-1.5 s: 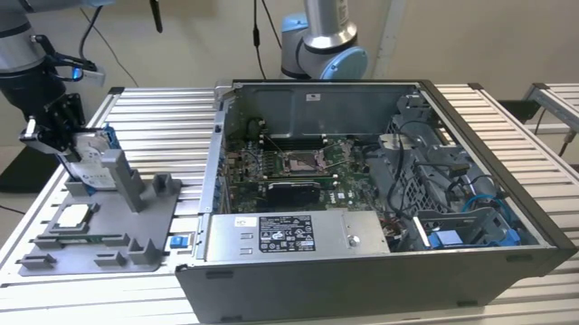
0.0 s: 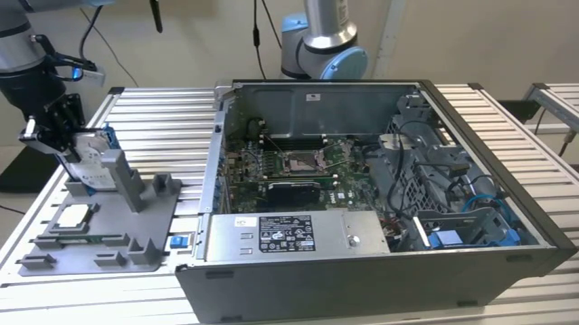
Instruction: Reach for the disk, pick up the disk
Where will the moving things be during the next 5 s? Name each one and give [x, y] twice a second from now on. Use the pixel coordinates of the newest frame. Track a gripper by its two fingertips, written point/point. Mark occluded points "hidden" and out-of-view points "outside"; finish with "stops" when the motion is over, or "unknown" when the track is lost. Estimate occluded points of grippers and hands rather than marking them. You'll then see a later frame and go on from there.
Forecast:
hard disk in blue caddy: [96, 161] [94, 159] [93, 157] [91, 154] [89, 150] [87, 145] [84, 140] [81, 136] [79, 131] [77, 127] [75, 123]
gripper: [82, 164]/[82, 164] [81, 163]/[81, 163] [79, 160]/[79, 160] [78, 157]/[78, 157] [75, 153]/[75, 153] [73, 149]/[73, 149] [70, 144]/[70, 144] [68, 140]/[68, 140] [65, 136]/[65, 136] [63, 132]/[63, 132] [61, 128]/[61, 128]

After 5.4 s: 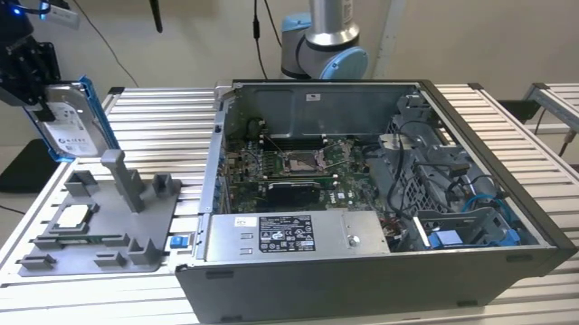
hard disk in blue caddy: [72, 120] [70, 116] [67, 112] [65, 109] [62, 105] [60, 102] [58, 99] [55, 95] [53, 91] [50, 87] [46, 81]
gripper: [59, 124]/[59, 124] [56, 121]/[56, 121] [54, 117]/[54, 117] [52, 113]/[52, 113] [50, 110]/[50, 110] [48, 106]/[48, 106] [46, 103]/[46, 103] [44, 100]/[44, 100] [42, 95]/[42, 95] [39, 91]/[39, 91] [36, 85]/[36, 85]

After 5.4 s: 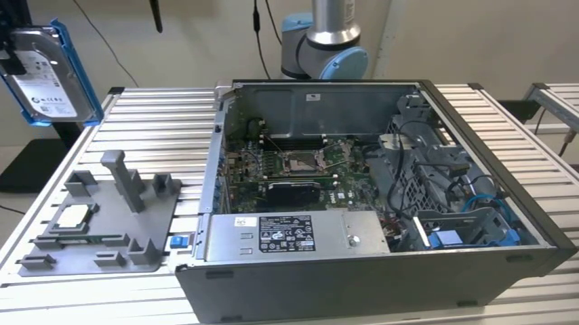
hard disk in blue caddy: [42, 75] [38, 66] [33, 58] [29, 50] [24, 42] [20, 33] [15, 25] [13, 20] stops
gripper: [32, 78]/[32, 78] [28, 71]/[28, 71] [21, 59]/[21, 59] [15, 48]/[15, 48] [10, 41]/[10, 41] [5, 33]/[5, 33] outside outside stops

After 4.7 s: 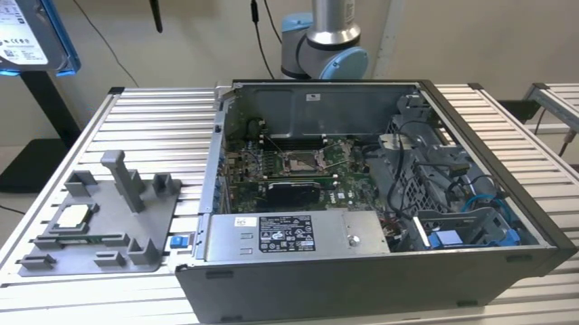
hard disk in blue caddy: [11, 16] [14, 16] [18, 16] [21, 16] [30, 16] [40, 16] [50, 16] [59, 16] [73, 16] [87, 16] [102, 16]
gripper: outside outside [1, 13]/[1, 13] [6, 13]/[6, 13] [17, 13]/[17, 13] [28, 13]/[28, 13] [39, 13]/[39, 13] [52, 12]/[52, 12] [69, 12]/[69, 12] [85, 12]/[85, 12] [100, 12]/[100, 12]

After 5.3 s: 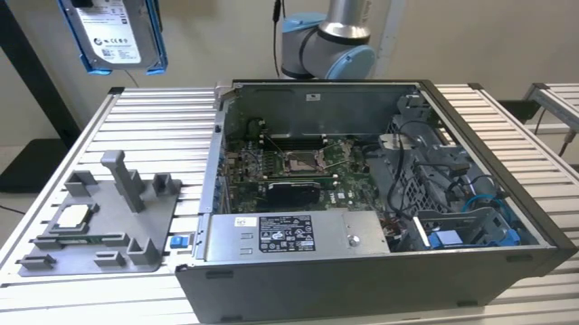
hard disk in blue caddy: [110, 16] [125, 16] [138, 16] [150, 16] [162, 16] [174, 16] [186, 16] [198, 16] [209, 16] [221, 16] [232, 16]
gripper: [109, 12]/[109, 12] [123, 12]/[123, 12] [137, 12]/[137, 12] [150, 12]/[150, 12] [163, 12]/[163, 12] [175, 12]/[175, 12] [188, 12]/[188, 12] [201, 12]/[201, 12] [213, 11]/[213, 11] [225, 11]/[225, 11] [236, 11]/[236, 11]

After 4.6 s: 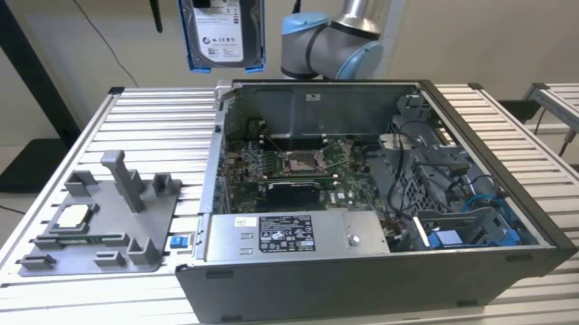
hard disk in blue caddy: [223, 16] [234, 16] [246, 16] [256, 16] [265, 16] [280, 16] [291, 16] [302, 16] [313, 16] [324, 16] [336, 16]
gripper: [227, 11]/[227, 11] [239, 11]/[239, 11] [250, 11]/[250, 11] [262, 11]/[262, 11] [274, 11]/[274, 11] [286, 11]/[286, 11] [297, 11]/[297, 11] [308, 11]/[308, 11] [319, 11]/[319, 11] [330, 11]/[330, 11] [339, 11]/[339, 11]

